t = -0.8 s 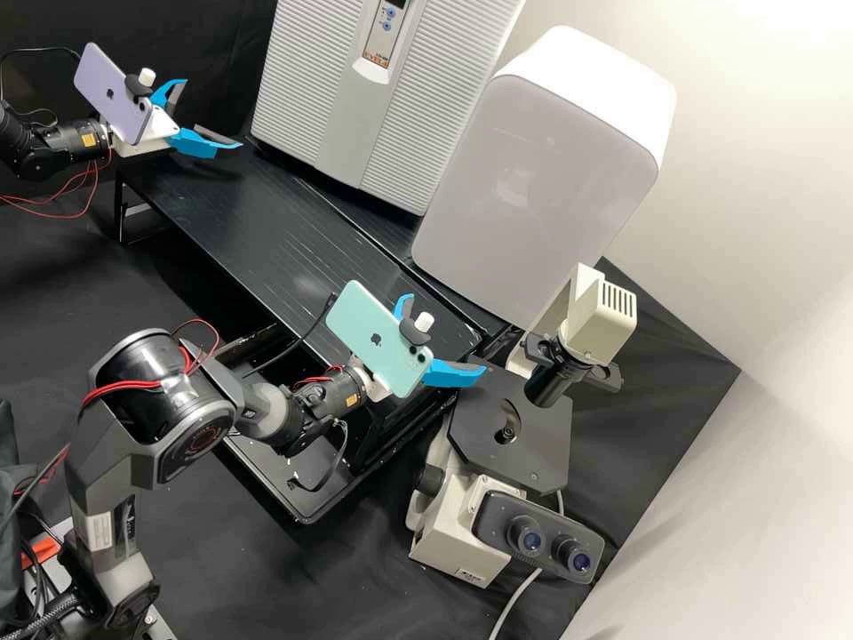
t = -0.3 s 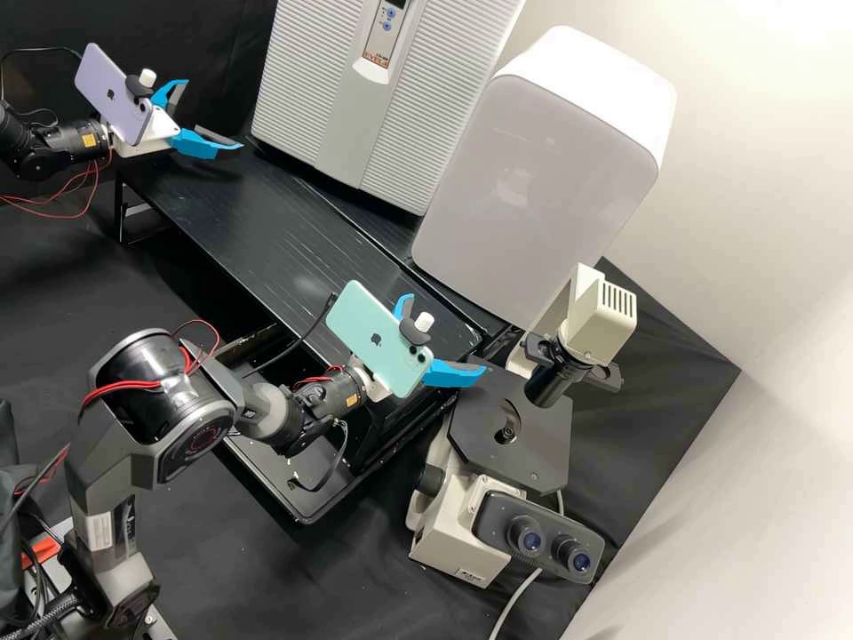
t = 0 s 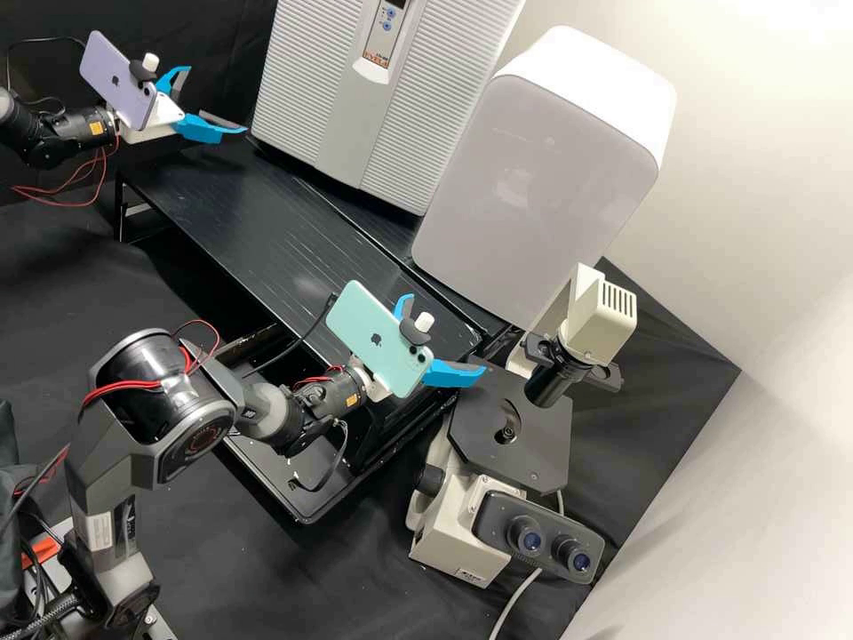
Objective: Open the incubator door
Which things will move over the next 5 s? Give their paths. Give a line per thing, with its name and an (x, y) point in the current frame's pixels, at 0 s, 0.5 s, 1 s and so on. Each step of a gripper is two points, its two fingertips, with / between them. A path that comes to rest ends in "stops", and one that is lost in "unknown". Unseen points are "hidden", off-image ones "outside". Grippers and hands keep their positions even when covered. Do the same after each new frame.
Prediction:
left gripper: (248, 129)/(192, 68) (267, 79)/(220, 13) (308, 69)/(272, 0) (326, 62)/(287, 0) (332, 58)/(292, 0) (331, 59)/(291, 0) (331, 60)/(291, 0) (331, 60)/(291, 0) (331, 61)/(291, 0) (329, 55)/(290, 0) (326, 44)/(288, 0)

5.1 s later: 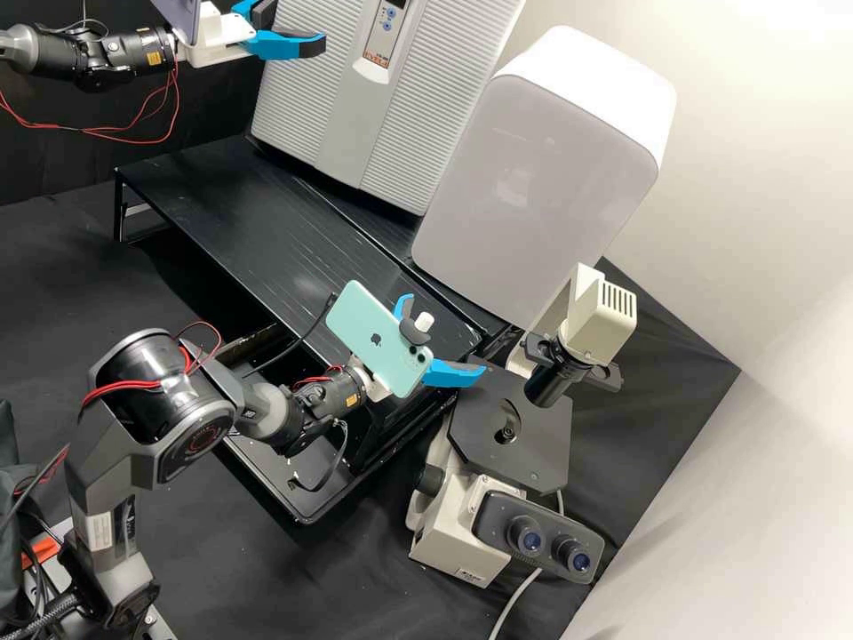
white ribbed incubator door: (375, 69) (375, 69) (373, 72) (372, 80) (391, 102) (411, 124) (426, 141) stops
left gripper: (325, 41)/(288, 0) (320, 32)/(285, 0) (312, 29)/(280, 0) (293, 36)/(271, 8) (289, 100)/(274, 78) (285, 164)/(277, 149) (282, 208)/(280, 196) (285, 176)/(281, 148) (277, 141)/(264, 97) (257, 112)/(224, 61) (242, 103)/(192, 50)

